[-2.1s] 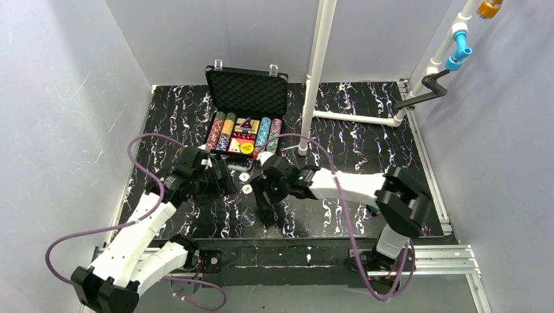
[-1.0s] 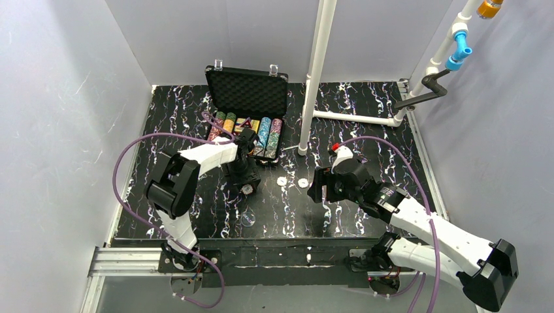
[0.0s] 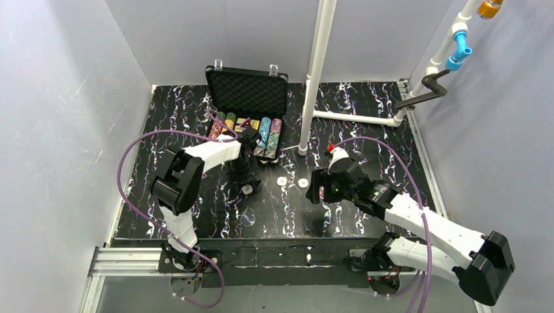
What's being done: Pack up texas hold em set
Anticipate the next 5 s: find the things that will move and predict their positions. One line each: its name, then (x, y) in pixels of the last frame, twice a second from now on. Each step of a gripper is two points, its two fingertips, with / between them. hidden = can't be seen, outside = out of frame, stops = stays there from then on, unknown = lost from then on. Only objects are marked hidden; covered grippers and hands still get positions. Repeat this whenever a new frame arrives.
white poker chip: (247, 188) (245, 188) (246, 187) (248, 185) hidden hidden hidden hidden (269, 170) (268, 167) hidden
left gripper: (238, 192)/(257, 187) (240, 191)/(252, 187) (240, 189)/(252, 186) (246, 185)/(256, 184) (261, 183)/(268, 182) (265, 189)/(271, 186) (266, 191)/(272, 188) (265, 187)/(271, 180) (262, 179)/(267, 167) (262, 171)/(267, 163) (245, 164)/(249, 157)
right gripper: (313, 204)/(306, 195) (312, 204)/(305, 196) (307, 203)/(300, 195) (294, 193)/(286, 188) (286, 183)/(274, 174) (279, 184)/(272, 174) (274, 186)/(270, 177) (273, 181)/(269, 175) (273, 173)/(269, 167) (272, 169)/(268, 164) (283, 174)/(278, 167)

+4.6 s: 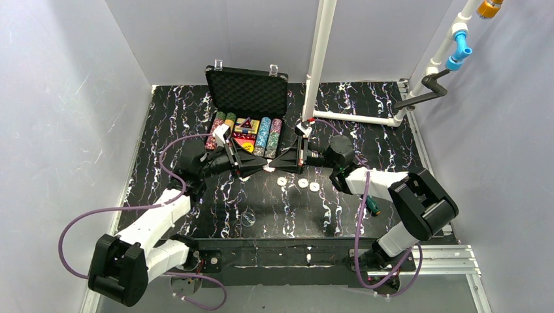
left gripper: (262, 169)/(267, 163) (241, 163)/(245, 156) (220, 156)/(222, 150) (199, 149)/(200, 144) (196, 148)/(197, 143) (196, 148)/(197, 143) (197, 148)/(198, 143) (198, 148)/(200, 142) (200, 149)/(205, 135) (217, 181)/(232, 166) (237, 190)/(254, 185)
right gripper: (272, 169)/(268, 163) (285, 175)/(280, 168) (298, 181)/(291, 173) (311, 188)/(302, 178) (313, 188)/(304, 179) (313, 188)/(304, 179) (313, 189)/(304, 180) (313, 189)/(304, 180) (313, 190)/(304, 181) (317, 194)/(308, 187) (316, 191)/(307, 186)

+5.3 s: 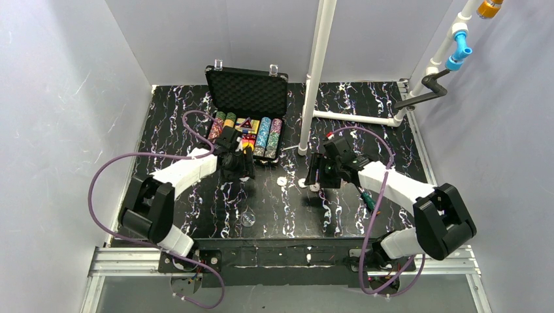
white poker chip: (244, 176) (244, 176) (245, 177) (247, 181) (261, 184) hidden hidden hidden hidden hidden hidden
left gripper: (235, 182)/(254, 177) (236, 178)/(254, 175) (239, 178)/(252, 176) (241, 181)/(253, 179) (259, 184)/(268, 182) (276, 189)/(283, 184) (278, 189)/(284, 184) (279, 189)/(285, 184) (278, 189)/(285, 184) (278, 189)/(285, 184) (271, 195)/(278, 191)
right gripper: (315, 188)/(305, 183) (316, 192)/(307, 187) (316, 192)/(307, 187) (315, 194)/(306, 189) (309, 195)/(298, 189) (299, 191)/(289, 185) (292, 192)/(285, 187) (286, 192)/(281, 188) (288, 187)/(283, 183) (290, 182)/(285, 177) (293, 193)/(287, 189)

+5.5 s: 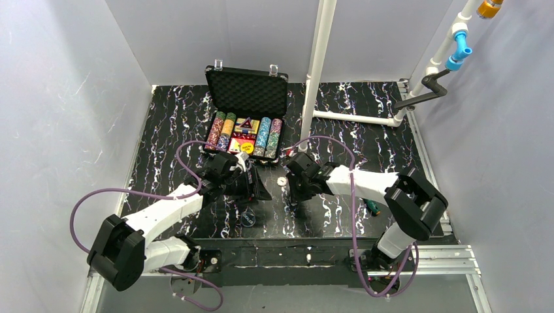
left gripper: (264, 201)/(272, 198) (275, 200)/(281, 197) (278, 195)/(283, 192) (277, 192)/(281, 188) (278, 188)/(281, 185) (277, 181)/(280, 177) (276, 179)/(280, 175) (277, 185)/(280, 182) (277, 191)/(280, 187) (277, 190)/(280, 187) (275, 187)/(278, 183)
right gripper: (295, 204)/(290, 201) (291, 196)/(285, 192) (281, 185)/(276, 182) stops

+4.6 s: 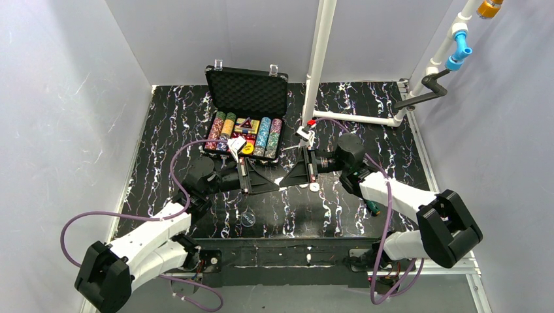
left gripper: (277, 190)/(280, 187) (275, 186)/(278, 183) (246, 172)/(249, 168) (215, 158)/(218, 153) (214, 156)/(216, 151) (215, 154)/(217, 149) (216, 152)/(218, 147) (216, 149)/(218, 143) (216, 148)/(219, 140) (214, 149)/(219, 136) (232, 184)/(244, 176)
right gripper: (283, 187)/(279, 183) (281, 187)/(276, 182) (297, 188)/(289, 182) (315, 188)/(304, 181) (318, 189)/(305, 181) (318, 189)/(306, 182) (318, 189)/(306, 182) (319, 189)/(306, 182) (319, 190)/(306, 182) (319, 191)/(306, 184) (320, 195)/(307, 191)

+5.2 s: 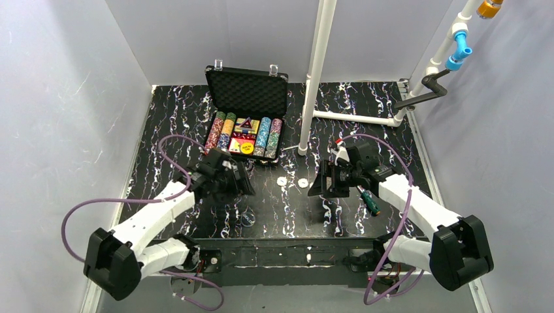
clear round dealer button: (248, 219) (248, 219) (248, 219) (248, 219) hidden hidden hidden hidden (280, 179) (281, 176) (280, 171)
left gripper: (240, 199)/(255, 193) (237, 219)/(259, 216) (239, 221)/(257, 218) (241, 221)/(256, 220) (252, 215)/(263, 213) (264, 207)/(272, 204) (268, 210)/(275, 207) (271, 199)/(278, 195) (274, 183)/(280, 178) (277, 181)/(281, 177) (276, 179)/(280, 174)
right gripper: (321, 197)/(307, 194) (316, 203)/(301, 199) (315, 202)/(300, 199) (313, 202)/(300, 198) (303, 200)/(290, 195) (291, 198)/(278, 191) (280, 202)/(273, 196) (281, 194)/(276, 189) (284, 181)/(279, 176) (285, 177)/(280, 171) (285, 176)/(280, 169)

